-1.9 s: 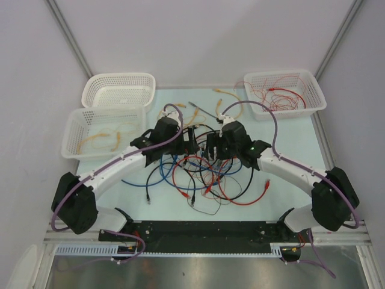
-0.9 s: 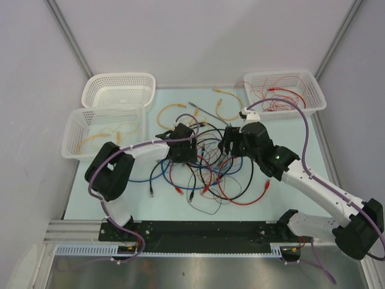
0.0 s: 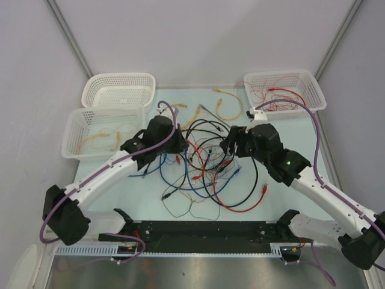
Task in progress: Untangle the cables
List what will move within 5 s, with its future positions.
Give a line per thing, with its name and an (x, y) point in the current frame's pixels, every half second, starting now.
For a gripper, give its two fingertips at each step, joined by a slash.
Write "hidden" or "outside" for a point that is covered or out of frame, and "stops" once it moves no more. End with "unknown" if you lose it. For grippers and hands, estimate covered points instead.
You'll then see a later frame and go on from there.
short red cable: (192, 158) (192, 148) (191, 149) (209, 125) (243, 99) (265, 95) (275, 96) (285, 97) stops
short black cable: (205, 131) (207, 122) (205, 124) (205, 127) (204, 131) (203, 135) (202, 136) (202, 138) (197, 130) (198, 119) (199, 115)
thin dark wire: (192, 204) (192, 204) (192, 204) (193, 200) (195, 197) (196, 196) (197, 196) (198, 196) (196, 195) stops
blue cable: (206, 181) (205, 180) (204, 179) (203, 182) (201, 185) (200, 187) (201, 189) (201, 191) (197, 185) (194, 177) (194, 174)
robot's left gripper: (187, 145)/(187, 145) (189, 140)/(189, 140) (189, 141)/(189, 141) (185, 143)/(185, 143) (181, 149)/(181, 149) (182, 154)/(182, 154) (180, 163)/(180, 163) (180, 159)/(180, 159) (177, 148)/(177, 148) (178, 131)/(178, 131) (177, 133)/(177, 133)
robot's right gripper: (221, 143)/(237, 142) (200, 147)/(212, 143) (188, 152)/(198, 148) (208, 135)/(208, 135) (261, 94)/(261, 94) (292, 81)/(292, 81) (300, 62)/(301, 64) (258, 63)/(269, 75) (204, 120)/(217, 123) (179, 165)/(191, 158) (171, 177)/(184, 170)

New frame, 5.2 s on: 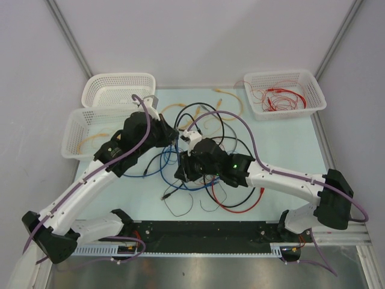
short black cable: (199, 114) (193, 114) (190, 113) (166, 75) (179, 70) (180, 71) (179, 70) (182, 68) (178, 69) (167, 69) (137, 58)
thin dark wire: (194, 196) (197, 194) (200, 192) (187, 166) (189, 164) (189, 164) (188, 164) (204, 135) (239, 97) (236, 106) (239, 129)
blue cable: (194, 173) (216, 161) (231, 154) (241, 151) (236, 155) (222, 177) (226, 181) stops
robot's left gripper: (177, 132)/(177, 132) (179, 132)/(180, 131) (164, 125)/(165, 125) (133, 76)/(134, 76) (149, 73)/(150, 73) (151, 75)/(152, 75) (151, 77)/(152, 76) (149, 80)/(150, 80) (148, 86)/(149, 85) (139, 87)/(140, 86) (112, 61)/(113, 61)
robot's right gripper: (176, 175)/(179, 173) (202, 161)/(202, 161) (226, 159)/(226, 159) (235, 153)/(235, 153) (227, 156)/(227, 156) (204, 150)/(217, 146) (194, 145)/(204, 142) (196, 135)/(196, 135) (249, 54)/(249, 54) (236, 75)/(236, 75) (240, 102)/(240, 102)

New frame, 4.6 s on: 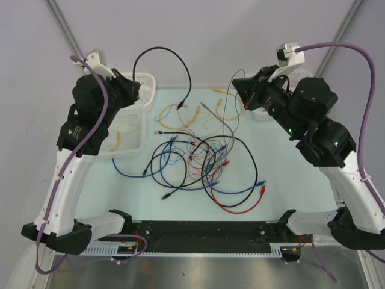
short black cable: (165, 68) (131, 56) (117, 78) (128, 92) (120, 92) stops
thin dark wire: (232, 111) (241, 133) (237, 135) (234, 135) (230, 134) (225, 134) (221, 136) (218, 136) (194, 123) (155, 100) (150, 89)
robot's left gripper: (136, 84)/(137, 83) (109, 63)/(110, 62) (107, 84)/(107, 83) (103, 90)/(114, 75) (149, 89)/(163, 81) (204, 136)/(217, 145) (214, 134)/(227, 142) (223, 128)/(223, 128) (201, 93)/(201, 93) (137, 29)/(137, 29) (134, 22)/(134, 22)
robot's right gripper: (236, 79)/(236, 79) (238, 105)/(238, 105) (227, 113)/(227, 113) (222, 116)/(222, 116) (217, 113)/(217, 113) (216, 111)/(216, 111) (212, 115)/(212, 115) (213, 116)/(213, 116) (218, 117)/(232, 117) (227, 122)/(244, 122) (193, 152)/(207, 145)

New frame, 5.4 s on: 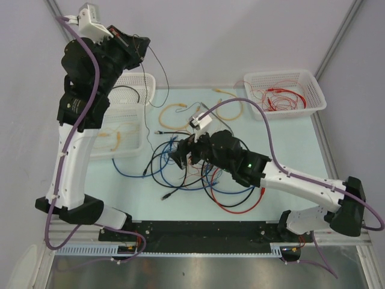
thin dark wire: (152, 93) (156, 97) (171, 111) (205, 138) (222, 153) (218, 151) (217, 151) (167, 103) (136, 81) (121, 72) (145, 66)
robot's left gripper: (147, 38)/(147, 38) (151, 48)/(151, 48) (143, 64)/(145, 63) (137, 106)/(158, 99) (174, 106)/(186, 120) (213, 131)/(219, 148) (223, 134)/(223, 134) (173, 67)/(173, 67) outside outside outside
robot's right gripper: (170, 152)/(185, 140) (152, 150)/(168, 137) (176, 136)/(176, 136) (216, 114)/(216, 114) (208, 117)/(208, 117) (205, 118)/(205, 118) (201, 121)/(205, 120) (219, 121)/(240, 118) (219, 144)/(240, 140) (226, 152)/(246, 148) (228, 154)/(247, 152)

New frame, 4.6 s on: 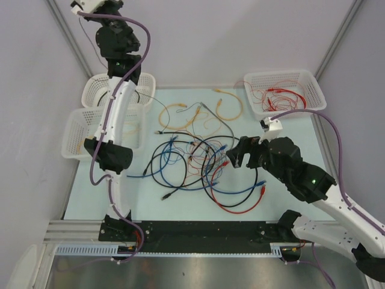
thin dark wire: (117, 69) (154, 65) (159, 79) (152, 87) (161, 91) (181, 103) (205, 122) (211, 145) (226, 151) (229, 153) (227, 156)
robot's left gripper: outside outside outside (163, 5)/(163, 5) (170, 17)/(170, 17) (178, 28)/(178, 28) (170, 71)/(170, 71) (201, 108)/(201, 108) (214, 123)/(217, 127) (214, 133)/(222, 153) (215, 132)/(226, 151)
robot's right gripper: (228, 151)/(248, 148) (229, 154)/(248, 151) (216, 144)/(233, 136) (173, 165)/(188, 145) (159, 153)/(177, 137) (171, 135)/(178, 131) (223, 120)/(223, 120) (214, 129)/(214, 129) (220, 121)/(220, 121) (220, 118)/(220, 118) (214, 121)/(214, 121)

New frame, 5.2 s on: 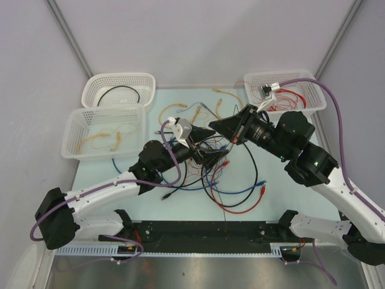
thin dark wire: (225, 158) (226, 168) (198, 126) (171, 83) (147, 58) (130, 69) (123, 72) (135, 84) (138, 88) (134, 93) (129, 96)
robot's left gripper: (216, 132)/(228, 149) (221, 123)/(232, 134) (217, 117)/(217, 117) (160, 39)/(160, 39) (127, 10)/(127, 10) (111, 23)/(111, 23) (99, 17)/(99, 17) (121, 32)/(121, 32) (119, 52)/(119, 52) (109, 84)/(121, 73) (113, 88)/(125, 75)
robot's right gripper: (210, 123)/(210, 123) (200, 135)/(200, 135) (211, 135)/(218, 131) (231, 131)/(249, 129) (232, 138)/(254, 136) (232, 140)/(254, 138) (230, 141)/(251, 139) (231, 141)/(252, 139) (230, 142)/(251, 140) stops

